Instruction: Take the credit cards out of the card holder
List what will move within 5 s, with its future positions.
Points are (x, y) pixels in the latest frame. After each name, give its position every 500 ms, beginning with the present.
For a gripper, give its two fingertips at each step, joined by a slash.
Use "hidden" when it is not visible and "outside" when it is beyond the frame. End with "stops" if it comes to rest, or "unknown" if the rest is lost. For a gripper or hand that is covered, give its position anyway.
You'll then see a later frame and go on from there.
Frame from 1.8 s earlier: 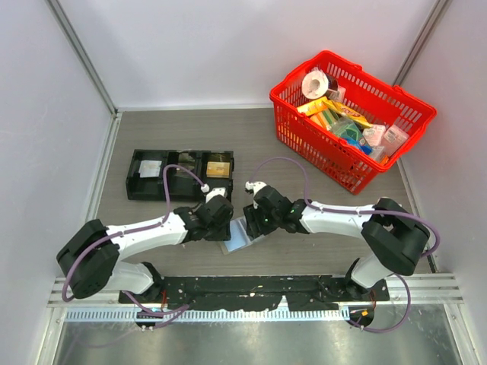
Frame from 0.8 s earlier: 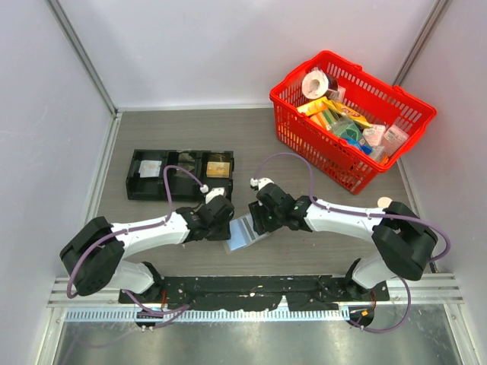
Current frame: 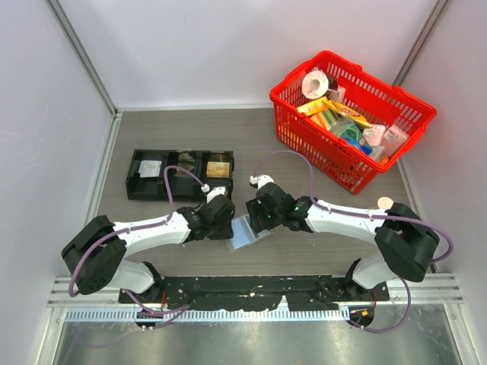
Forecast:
robot's right gripper: (252, 225)/(266, 219) (254, 229)/(266, 223) (253, 230)/(264, 224) (248, 231)/(259, 225) (241, 235)/(250, 229) (257, 224)/(269, 218) (251, 219)/(264, 213) (248, 230)/(256, 227) (248, 231)/(250, 231) (255, 228)/(255, 228) (254, 229)/(257, 229)

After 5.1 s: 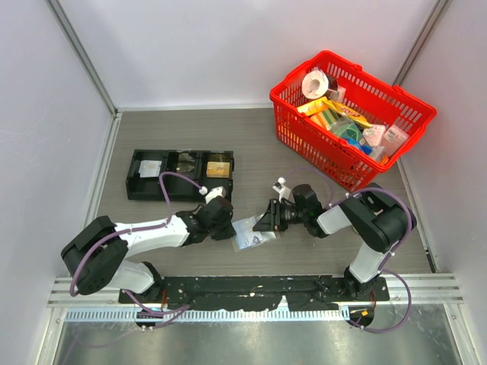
white credit card: (249, 233) (261, 227) (268, 212) (268, 212) (266, 217) (256, 202) (223, 185) (188, 177) (153, 169) (150, 169) hidden
robot's left gripper: (234, 233)/(234, 233) (235, 233)/(235, 233) (231, 230)/(236, 230) (238, 203)/(255, 212) (254, 210)/(260, 219) (259, 211)/(259, 211) (185, 167)/(185, 167) (143, 162)/(143, 161) (151, 162)/(155, 159) (128, 147)/(147, 136) (183, 174)/(203, 168)
robot's right gripper: (253, 229)/(256, 229) (262, 224)/(262, 224) (272, 211)/(273, 211) (272, 209)/(272, 209) (269, 215)/(269, 215) (268, 215)/(269, 209) (268, 212)/(277, 200) (269, 211)/(278, 199) (270, 211)/(279, 199) (268, 212)/(278, 200) (250, 237)/(262, 223)

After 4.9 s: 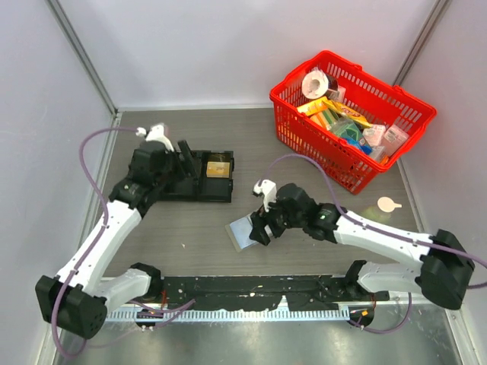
clear-sleeved card holder: (252, 228) (252, 229) (253, 226) (256, 224) (259, 224) (262, 223) (260, 224) stops
robot's left gripper: (180, 168)/(200, 162) (195, 210)/(213, 205) (208, 213)/(225, 209) (223, 220)/(237, 218) (232, 217)/(243, 215) (240, 227)/(245, 226) (239, 235)/(243, 234) (238, 226)/(239, 225) (238, 229)/(238, 229) stops
robot's right gripper: (251, 236)/(263, 222) (245, 246)/(257, 230) (248, 242)/(257, 231) (254, 237)/(260, 232) (259, 232)/(265, 227) (255, 224)/(268, 217) (248, 230)/(264, 221) (245, 233)/(261, 222) (249, 229)/(261, 221) (264, 219)/(278, 212) (273, 209)/(287, 203)

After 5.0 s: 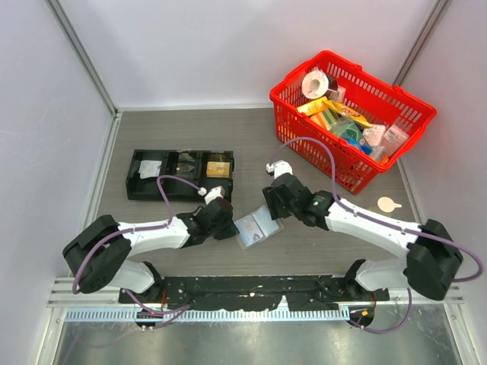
white credit card: (250, 230) (250, 231) (252, 230) (252, 230) (253, 229) (253, 228) (254, 227) (257, 227) (259, 226) (262, 224) (271, 218)
robot's right gripper: (270, 209)/(285, 202) (254, 219)/(262, 215) (253, 226)/(259, 224) (252, 227)/(257, 225) (255, 229)/(261, 227) (252, 226)/(255, 225) (250, 229)/(252, 228) (252, 228)/(254, 228) (258, 225)/(259, 225) (261, 224)/(261, 224) (275, 216)/(275, 216)

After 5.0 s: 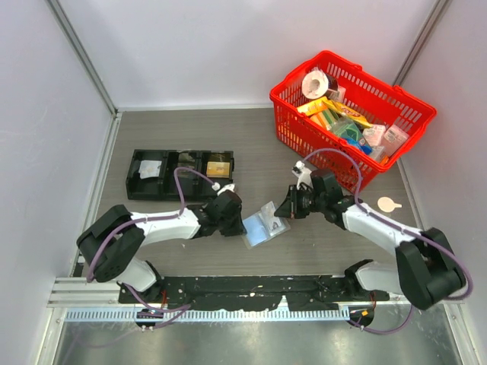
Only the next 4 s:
white credit card: (272, 217) (274, 208) (269, 217) (269, 219) (206, 168) (148, 167) stops
robot's left gripper: (245, 232)/(245, 232) (231, 210)/(252, 215) (245, 201)/(258, 219) (261, 217)/(261, 217) (203, 171)/(203, 171) (143, 159)/(143, 159) (145, 168)/(160, 160) (121, 149)/(147, 138) (112, 184)/(142, 175)
robot's right gripper: (276, 213)/(276, 213) (280, 203)/(280, 203) (276, 213)/(276, 213) (274, 216)/(274, 216) (273, 211)/(284, 197) (282, 203)/(296, 190) (284, 202)/(299, 189) (310, 187)/(335, 183) (350, 179)/(381, 186)

